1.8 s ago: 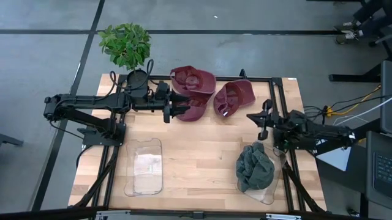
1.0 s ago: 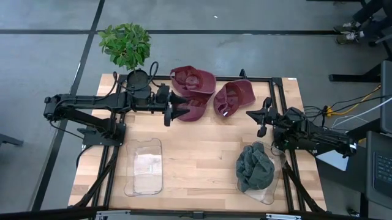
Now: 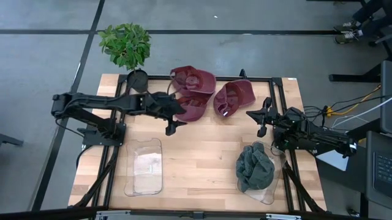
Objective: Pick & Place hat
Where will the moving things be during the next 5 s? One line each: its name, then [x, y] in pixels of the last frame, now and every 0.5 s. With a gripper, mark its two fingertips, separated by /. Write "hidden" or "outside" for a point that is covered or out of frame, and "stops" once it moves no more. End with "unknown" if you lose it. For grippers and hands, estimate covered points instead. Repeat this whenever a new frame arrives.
maroon baseball cap: [191, 103] [191, 103] [191, 103] [191, 103] [191, 103] [189, 102] [188, 106] [189, 113] [197, 114] [198, 116] [196, 122]
maroon baseball cap: [193, 81] [193, 81] [193, 81] [193, 81] [193, 81] [193, 81] [192, 85] [190, 94] [190, 103] stops
robot's left gripper: [186, 113]/[187, 124] [187, 117]/[187, 127] [187, 108]/[187, 118] [187, 102]/[190, 111] [186, 103]/[188, 112] [185, 105]/[186, 111] [186, 110]/[186, 111] [187, 121]/[188, 121] [197, 116]/[197, 116] [201, 110]/[201, 110] [193, 125]/[193, 125]

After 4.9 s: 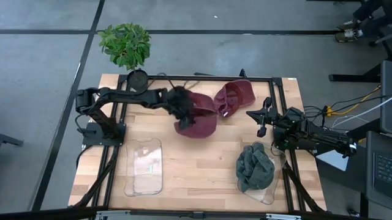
maroon baseball cap: [197, 120] [195, 127] [195, 130] [196, 133] [198, 135] [200, 136] [199, 126] [197, 110] [196, 109] [197, 106] [195, 105]
robot's left gripper: [195, 123]/[195, 123] [192, 127]/[192, 130] [192, 131]/[191, 140] [198, 134]/[197, 144] [196, 145]/[197, 148] [205, 145]/[205, 145] [204, 112]/[204, 112] [200, 102]/[199, 102] [198, 94]/[198, 94] [200, 92]/[200, 92] [200, 90]/[200, 90]
robot's right gripper: [246, 113]/[246, 113] [246, 113]/[246, 113] [246, 113]/[246, 113] [246, 113]/[246, 113] [246, 113]/[246, 113] [246, 113]/[246, 113] [246, 113]/[246, 113] [247, 110]/[247, 110] [247, 106]/[247, 106] [243, 99]/[242, 99] [227, 99]/[227, 100]

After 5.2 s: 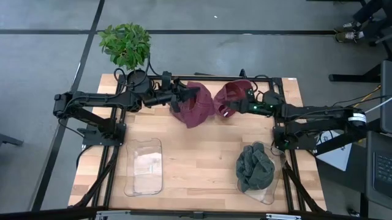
maroon baseball cap: [195, 105] [195, 103] [194, 102] [194, 101] [200, 103] [208, 108] [206, 109] [205, 109] [203, 105] [200, 98] [199, 96]
robot's left gripper: [200, 88]/[200, 88] [200, 88]/[200, 88] [199, 83]/[199, 84] [199, 83]/[199, 83] [198, 91]/[198, 92] [192, 97]/[195, 104] [198, 87]/[200, 98] [205, 95]/[208, 105] [205, 96]/[207, 105] [197, 90]/[200, 100] [197, 91]/[202, 100]
robot's right gripper: [222, 102]/[222, 102] [208, 103]/[207, 101] [202, 100]/[202, 98] [201, 98]/[201, 98] [209, 97]/[209, 96] [216, 104]/[217, 104] [218, 105]/[218, 105] [205, 100]/[205, 99] [201, 99]/[202, 99] [202, 92]/[203, 91] [198, 84]/[198, 84]

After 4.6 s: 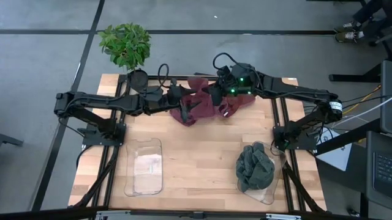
maroon baseball cap: [200, 97] [199, 95] [198, 93] [197, 91] [196, 99] [193, 106] [194, 112] [191, 114] [186, 113] [182, 112] [180, 110]
robot's left gripper: [198, 92]/[201, 101] [195, 89]/[201, 98] [192, 86]/[198, 94] [195, 89]/[195, 89] [193, 102]/[194, 102] [192, 99]/[193, 99] [195, 101]/[195, 102] [194, 107]/[194, 107] [189, 107]/[189, 107] [188, 107]/[188, 107] [176, 101]/[176, 102]
robot's right gripper: [202, 89]/[203, 88] [197, 84]/[197, 83] [195, 80]/[195, 80] [195, 81]/[196, 80] [201, 90]/[201, 88] [221, 88]/[221, 85] [218, 94]/[218, 90] [208, 104]/[209, 96] [197, 109]/[199, 100] [181, 109]/[184, 102] [180, 105]/[180, 105]

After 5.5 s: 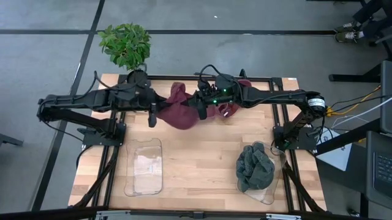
maroon baseball cap: [178, 108] [176, 109] [177, 110] [178, 112] [178, 114] [177, 116] [167, 116] [146, 137] [134, 150] [143, 160] [142, 158]
robot's left gripper: [171, 102]/[172, 104] [165, 90]/[168, 96] [171, 87]/[174, 93] [177, 94]/[181, 100] [181, 97]/[182, 100] [178, 106]/[178, 106] [168, 103]/[168, 104] [151, 124]/[151, 124] [143, 146]/[143, 146] [154, 151]/[155, 151] [149, 155]/[150, 155]
robot's right gripper: [181, 102]/[181, 102] [181, 105]/[181, 104] [183, 107]/[183, 107] [184, 107]/[184, 107] [185, 110]/[185, 109] [184, 113]/[185, 113] [187, 120]/[187, 116] [204, 113]/[204, 108] [208, 115]/[209, 111] stops

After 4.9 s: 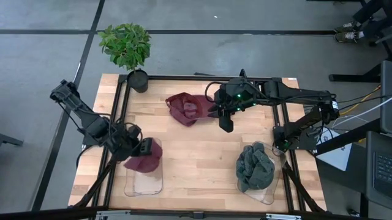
maroon baseball cap: [143, 157] [139, 160] [140, 163] [142, 165] [143, 166] [143, 166] [150, 159] [160, 150] [171, 143] stops
clear plastic container: [144, 167] [144, 167] [144, 167] [144, 167] [144, 167] [144, 167] [151, 162] [162, 155] [174, 147] stops
robot's left gripper: [151, 153]/[152, 153] [145, 153]/[147, 153] [138, 156]/[144, 156] [125, 163]/[129, 165] [114, 180]/[115, 182] [118, 193]/[118, 193] [127, 185]/[127, 185] [147, 155]/[147, 155] [151, 137]/[151, 137] [161, 121]/[163, 123] [172, 119]/[175, 127]

